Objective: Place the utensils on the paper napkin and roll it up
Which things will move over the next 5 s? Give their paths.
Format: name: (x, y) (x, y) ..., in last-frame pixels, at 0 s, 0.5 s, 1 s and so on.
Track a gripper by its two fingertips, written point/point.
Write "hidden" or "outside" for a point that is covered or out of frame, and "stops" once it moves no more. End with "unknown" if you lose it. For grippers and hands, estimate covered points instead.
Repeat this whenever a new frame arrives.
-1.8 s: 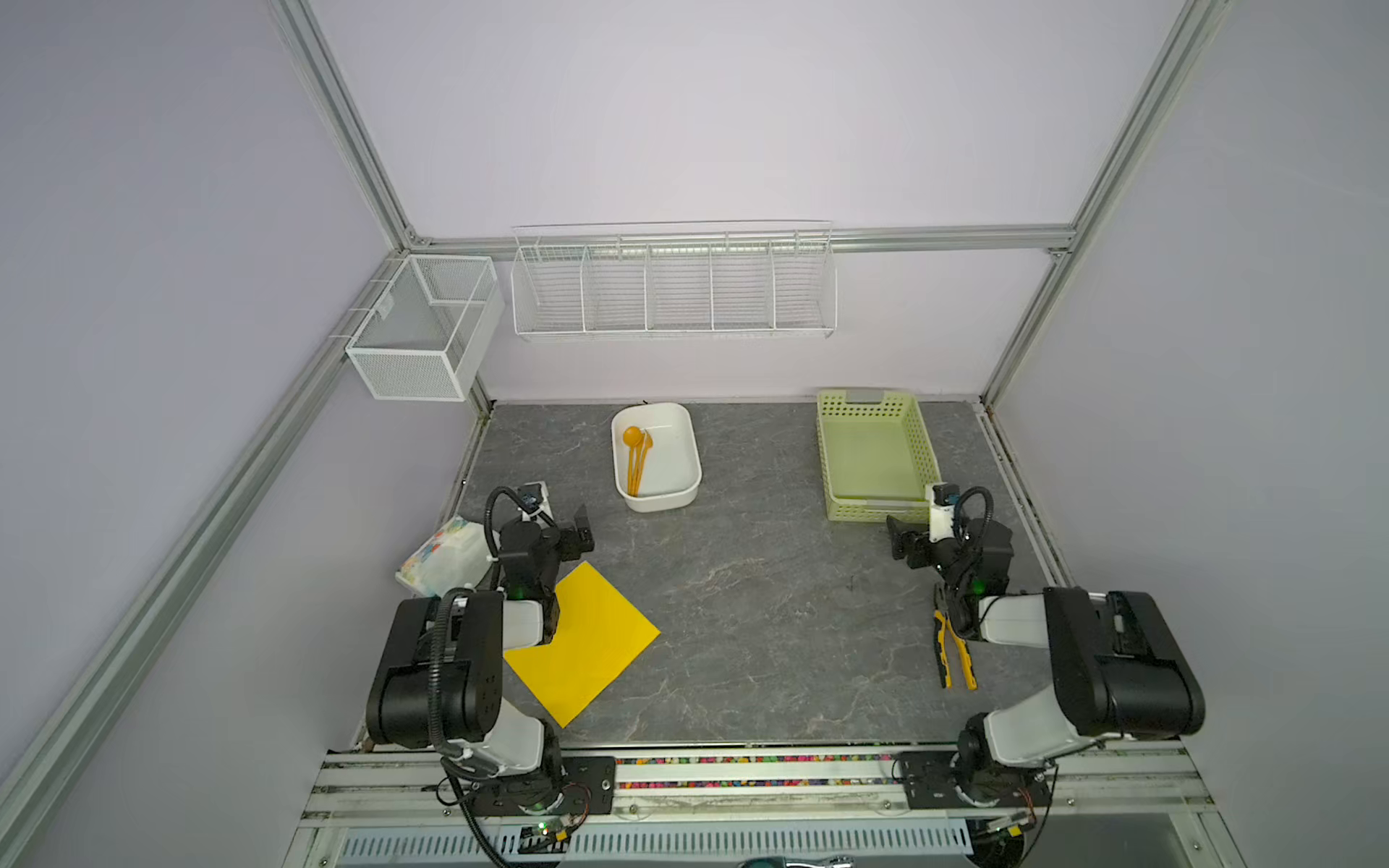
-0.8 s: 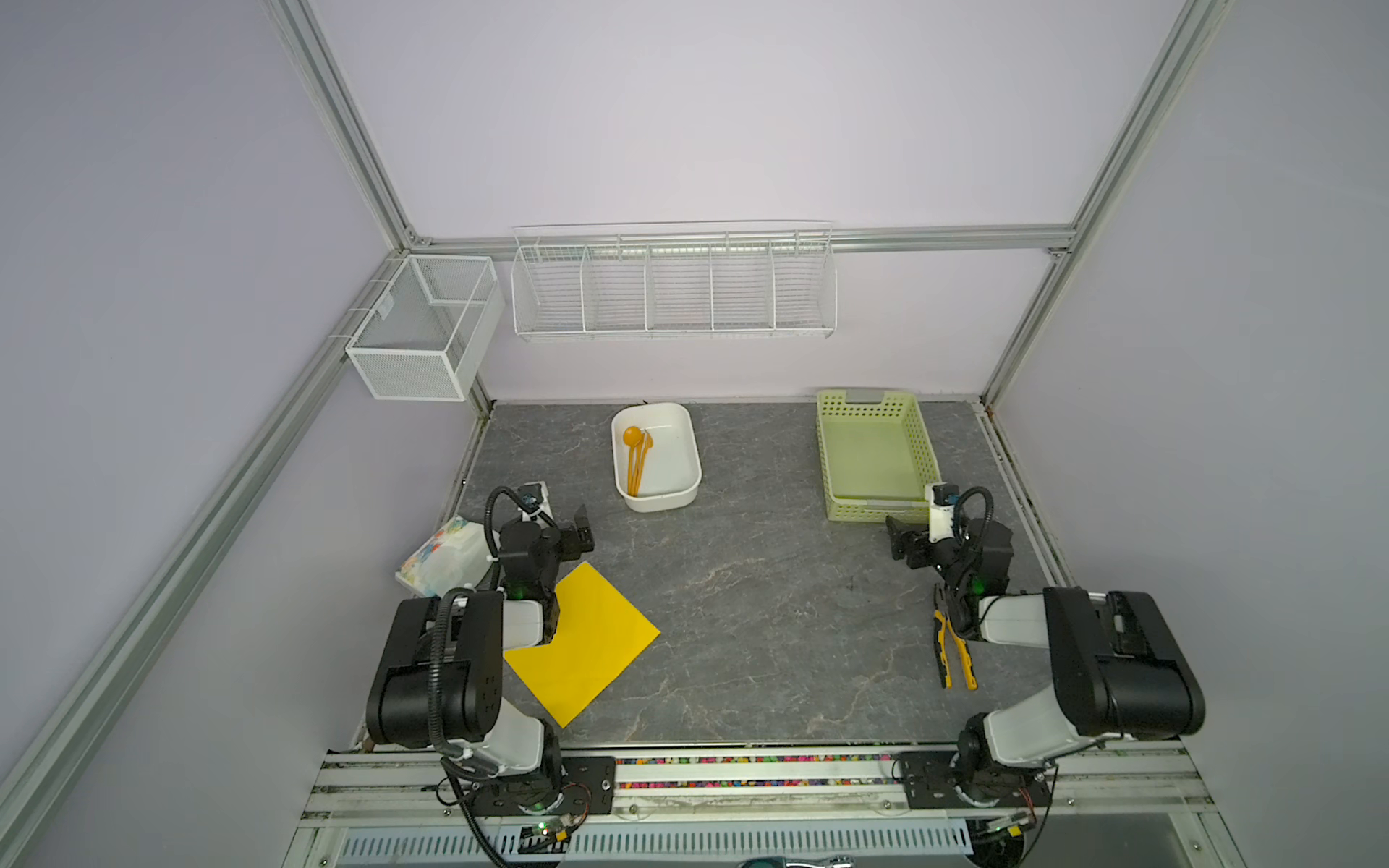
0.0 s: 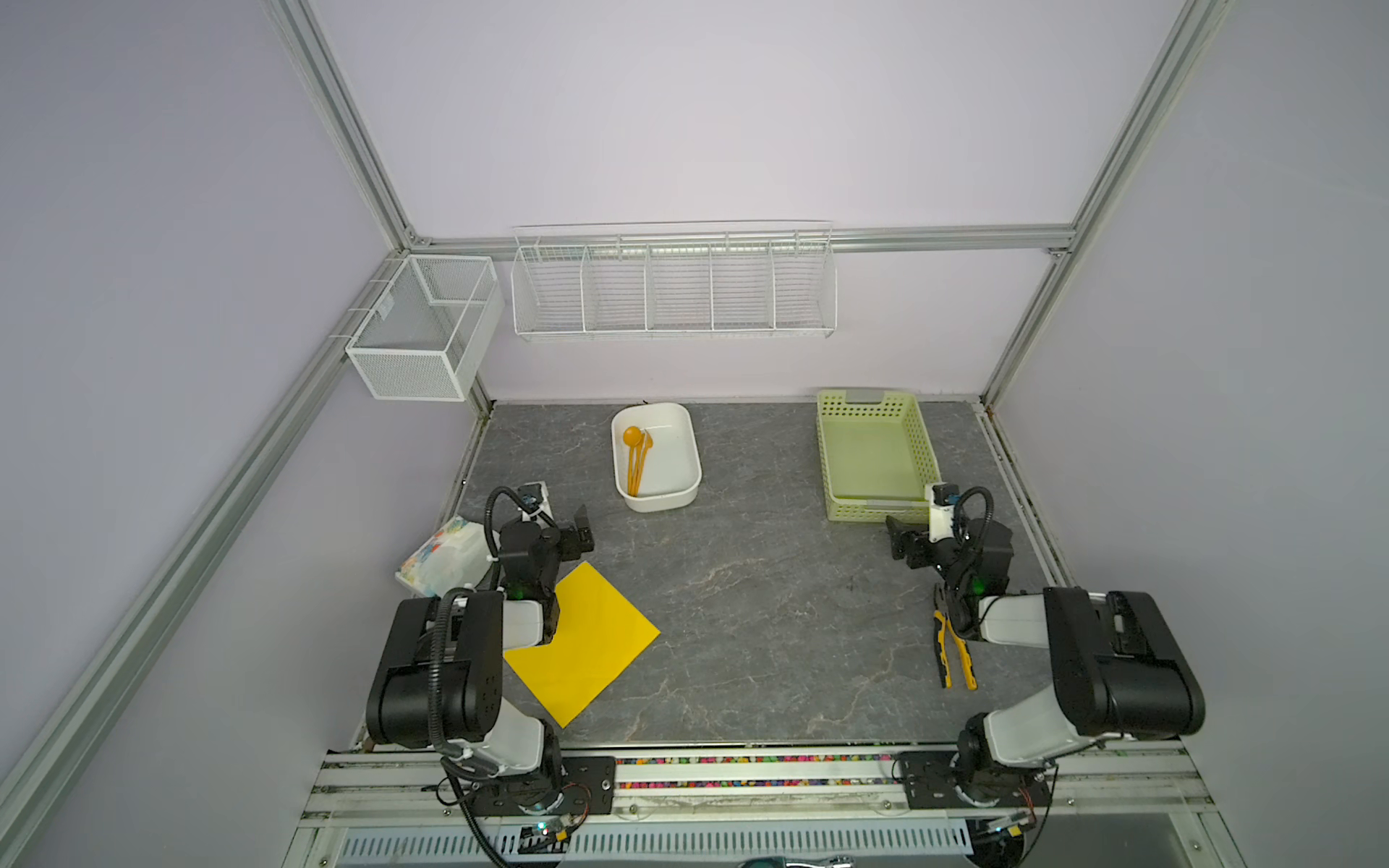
yellow paper napkin: (577, 642) (577, 642) (577, 642) (577, 642) (577, 642) (577, 642) (577, 642) (604, 635) (658, 628) (718, 629) (736, 629)
left gripper: (582, 508)/(590, 542) (567, 484)/(579, 517) (556, 465)/(571, 498) (558, 469)/(573, 503) stops
right gripper: (890, 519)/(894, 556) (891, 508)/(897, 545) (875, 506)/(883, 542) (792, 542)/(804, 573) (710, 578)/(725, 604) (648, 607)/(665, 630) (618, 626)/(633, 646) (633, 627)/(648, 645) (689, 619)/(703, 638) (754, 614)/(766, 634) (784, 610)/(793, 629)

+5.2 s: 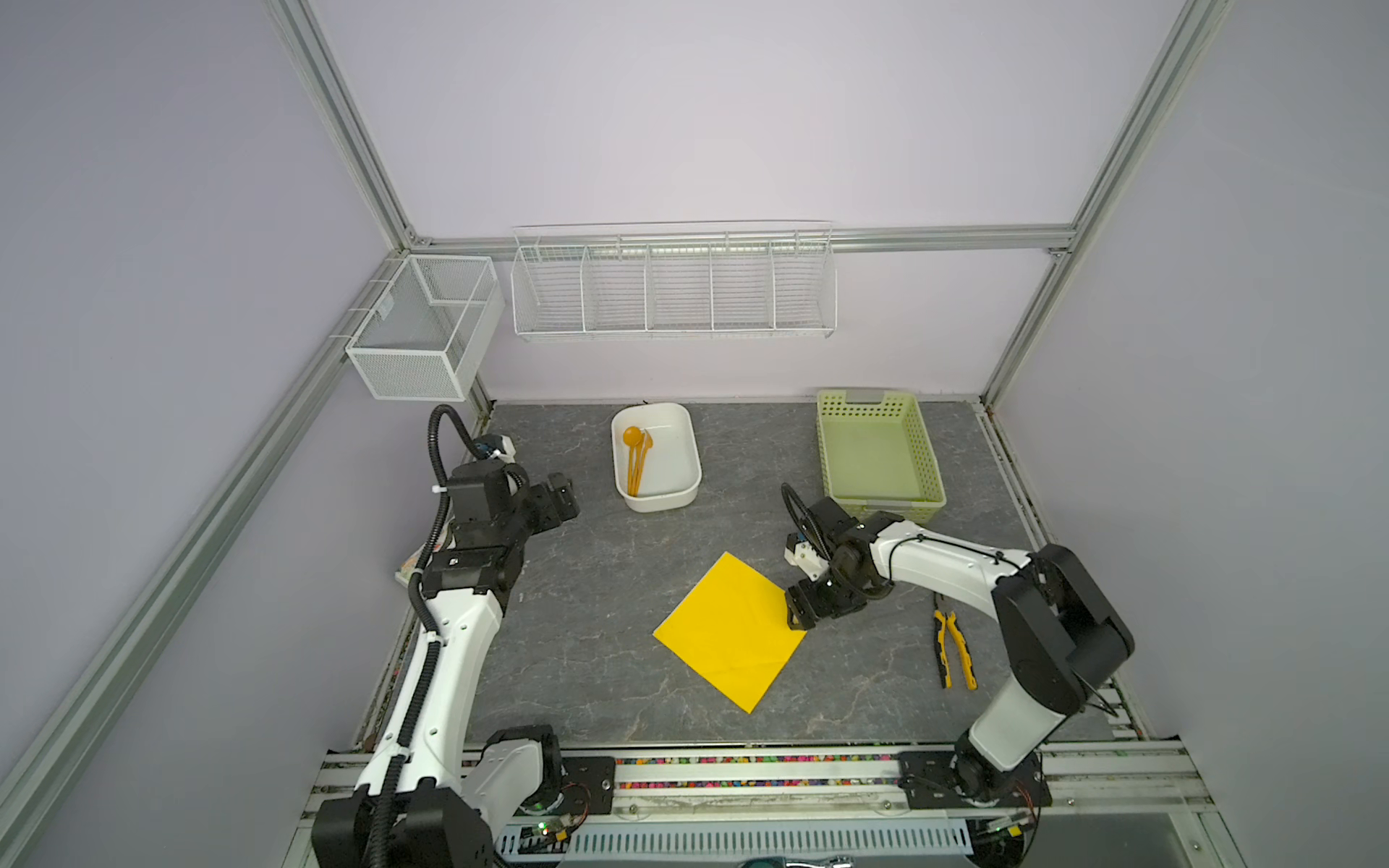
white plastic tub: (655, 456) (655, 456) (655, 456) (655, 456) (655, 456) (655, 456) (655, 456) (655, 456) (655, 456) (660, 477) (655, 486)
left gripper: (564, 475)/(577, 512) (564, 475)/(577, 512) (566, 477)/(577, 514) (566, 477)/(577, 514) (569, 477)/(579, 514) (573, 480)/(582, 514) (598, 458)/(602, 491) (647, 432)/(649, 460) (688, 456)/(690, 480) (697, 486)/(697, 510) (686, 486)/(688, 510)
right gripper: (790, 610)/(799, 629) (760, 595)/(760, 614) (764, 598)/(766, 616) (777, 601)/(779, 618) (781, 597)/(784, 614) (799, 521)/(801, 542) (827, 493)/(827, 515) (842, 484)/(842, 506) (851, 499)/(853, 521) (849, 506)/(853, 527) (846, 510)/(851, 532)

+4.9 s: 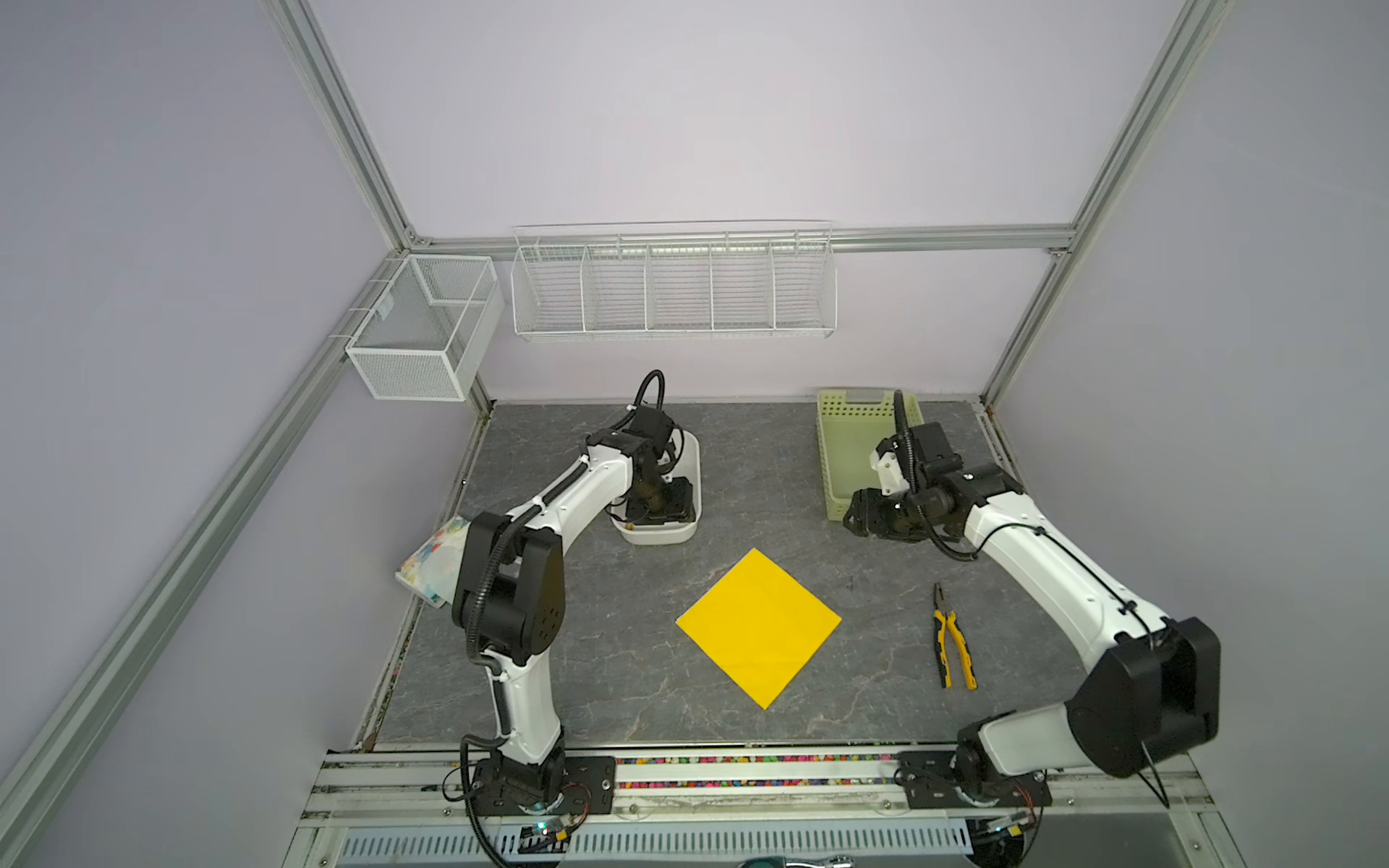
left gripper: (688, 495)/(690, 519) (679, 451)/(679, 477) (666, 449)/(664, 473) (655, 458)/(651, 480) (653, 461)/(648, 480) (650, 465)/(644, 481) (649, 467)/(642, 482) (648, 469)/(641, 482) (647, 471)/(640, 482) (650, 467)/(643, 478) (659, 473)/(651, 484)

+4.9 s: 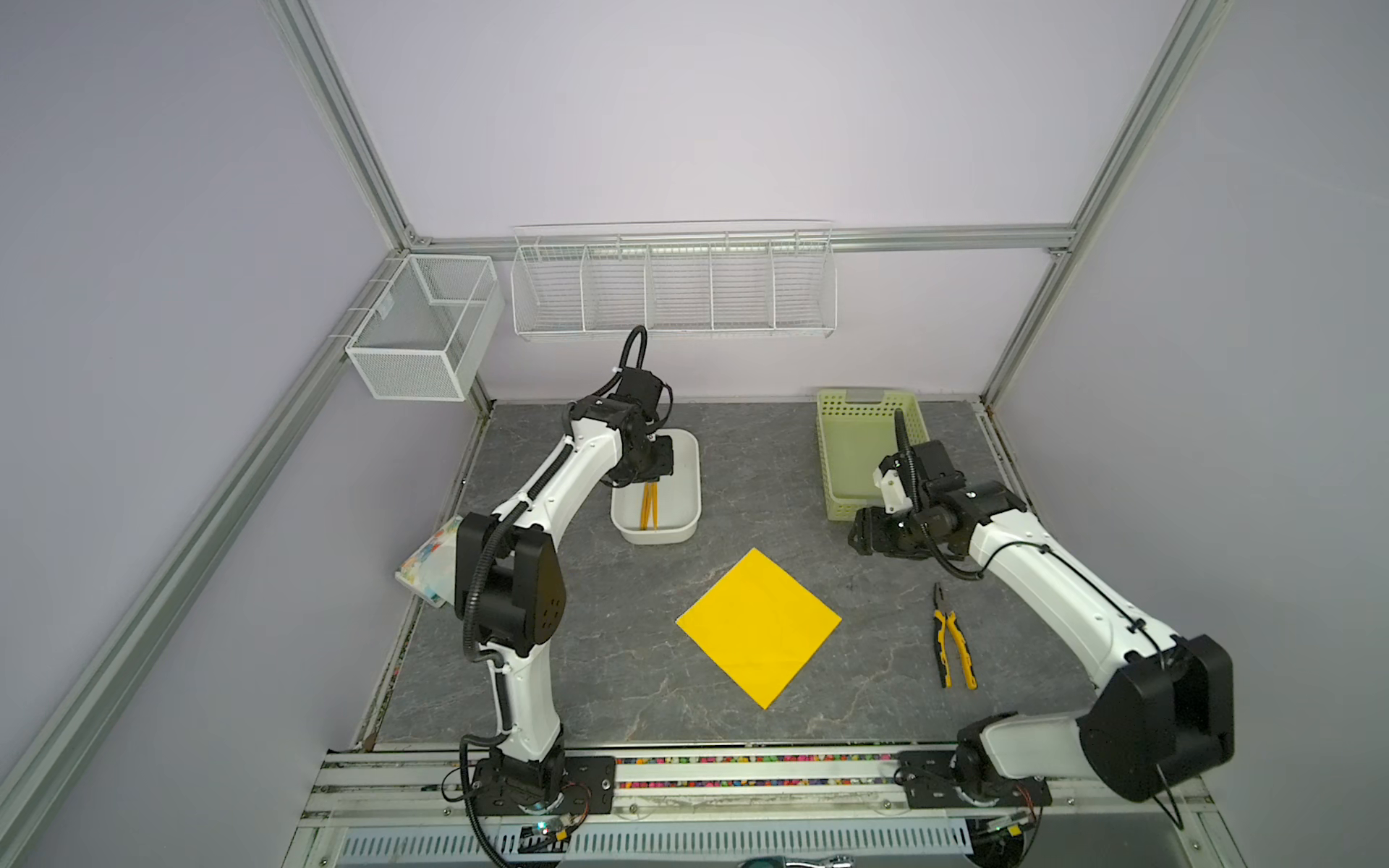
orange plastic spoon: (647, 486) (678, 533) (717, 585) (734, 609) (739, 609) stops
left gripper: (655, 467)/(647, 477) (685, 515)/(676, 525) (723, 572)/(713, 581) (741, 601)/(730, 608) (745, 602)/(734, 609) stops
right gripper: (851, 525)/(855, 549) (861, 530)/(865, 554) (870, 532)/(874, 557) (872, 529)/(878, 555) (876, 525)/(883, 551) stops

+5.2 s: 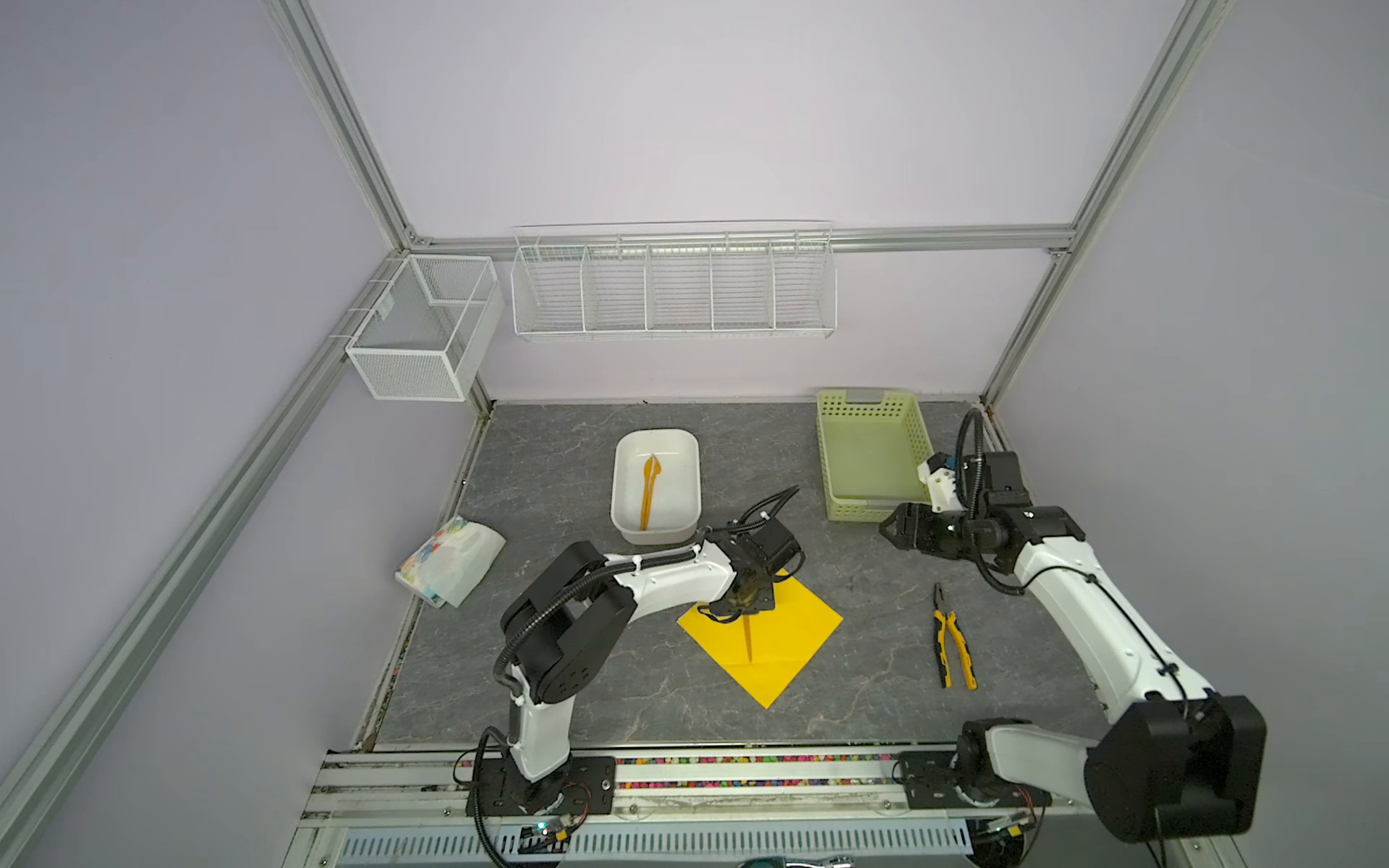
left gripper: (753, 601)/(742, 608) (757, 599)/(740, 606) (755, 589)/(733, 598) (731, 549)/(710, 560) (708, 510)/(686, 523) (668, 483)/(648, 499) stops

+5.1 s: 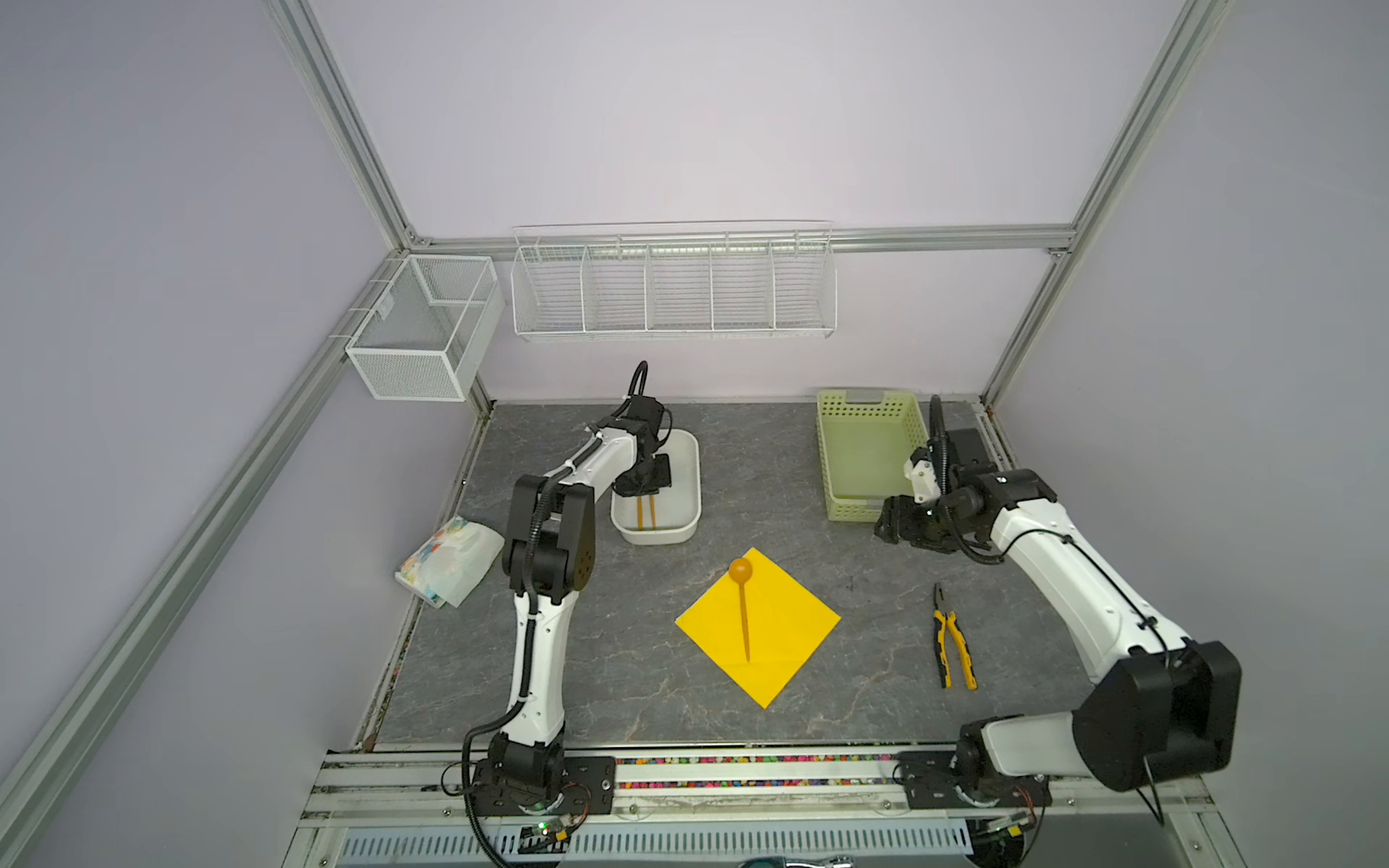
orange plastic fork: (651, 490) (662, 484) (696, 486) (738, 515) (744, 518) (742, 516) (740, 515) (763, 512) (791, 510) (811, 518) (808, 522)
left gripper: (658, 482)/(649, 490) (669, 475)/(660, 484) (698, 480)/(696, 493) (739, 510)/(734, 523) (746, 514)/(742, 527) (744, 512)/(740, 526) (741, 507)/(735, 534) (753, 509)/(751, 536) (768, 514)/(772, 536) (788, 544)/(789, 568) (805, 585)/(803, 599)
right gripper: (877, 516)/(883, 540) (857, 514)/(864, 536) (792, 508)/(801, 528) (746, 497)/(757, 516) (742, 497)/(750, 513) (740, 497)/(744, 508) (738, 497)/(743, 506) (759, 496)/(762, 505) (784, 495)/(787, 504) (804, 506)/(806, 515) (801, 513)/(803, 522)

